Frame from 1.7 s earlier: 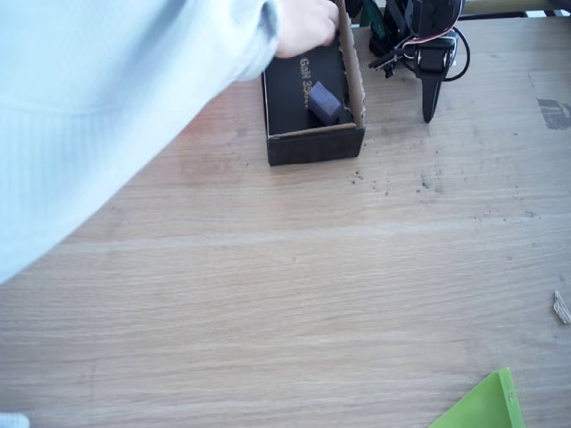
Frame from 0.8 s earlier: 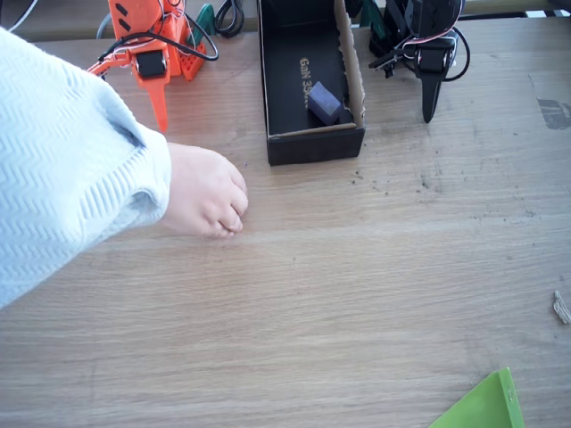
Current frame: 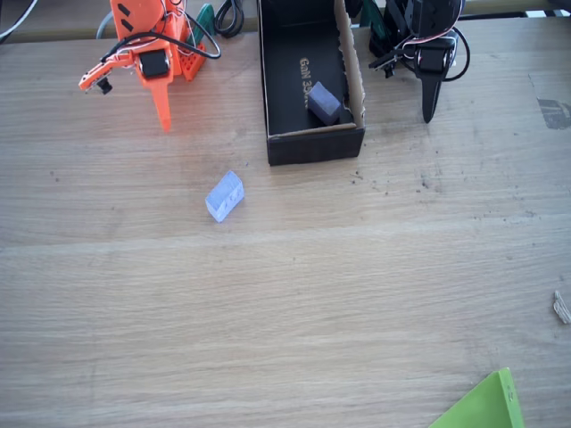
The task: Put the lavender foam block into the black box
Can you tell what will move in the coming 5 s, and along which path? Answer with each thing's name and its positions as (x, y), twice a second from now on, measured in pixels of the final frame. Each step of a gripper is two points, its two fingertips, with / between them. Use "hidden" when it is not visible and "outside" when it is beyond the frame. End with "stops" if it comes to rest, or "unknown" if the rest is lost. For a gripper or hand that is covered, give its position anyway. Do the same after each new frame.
left gripper: (167, 131)/(166, 128) (171, 133)/(169, 129) (172, 127)/(169, 123) (173, 120)/(170, 116) (186, 130)/(179, 121) (204, 136)/(186, 119) (224, 132)/(201, 119) (233, 158)/(207, 141) (244, 182)/(210, 158) (239, 205)/(207, 178) (241, 213)/(212, 187)

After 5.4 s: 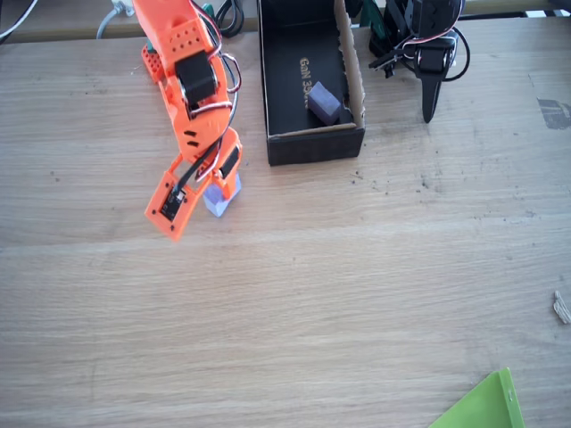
lavender foam block: (221, 191) (218, 111) (279, 37) (301, 20) (305, 25) (283, 59) stops
left gripper: (227, 199)/(212, 185) (223, 119)/(205, 103) (286, 41)/(265, 33) (310, 21)/(289, 15) (325, 16)/(300, 12) (301, 50)/(271, 44) (168, 177)/(164, 169) (156, 196)/(153, 190) (166, 174)/(164, 167) (160, 141)/(159, 136) (164, 135)/(163, 130)

